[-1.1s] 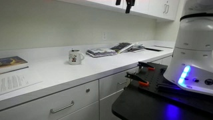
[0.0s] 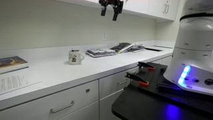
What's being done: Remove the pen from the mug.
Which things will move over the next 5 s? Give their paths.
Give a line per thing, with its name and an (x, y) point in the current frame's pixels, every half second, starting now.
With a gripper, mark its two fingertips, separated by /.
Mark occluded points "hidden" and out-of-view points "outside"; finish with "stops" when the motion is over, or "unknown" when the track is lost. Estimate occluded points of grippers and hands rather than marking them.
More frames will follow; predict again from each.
gripper: (113, 20)/(103, 16) (96, 35)/(84, 34) (84, 42)/(73, 42) (73, 49)/(68, 49) (75, 49)/(69, 50) (77, 51)/(72, 51) (78, 53)/(73, 53) (74, 53)/(72, 53) (75, 44)/(74, 44) (74, 38)/(73, 38) (76, 52)/(74, 53)

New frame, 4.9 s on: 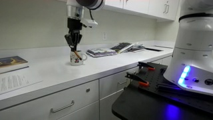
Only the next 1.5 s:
orange and black pen: (78, 55) (77, 61) (76, 66) (75, 71)
gripper: (74, 51)/(73, 51) (81, 59)/(80, 60) (74, 58)/(71, 60) (78, 48)/(69, 49)

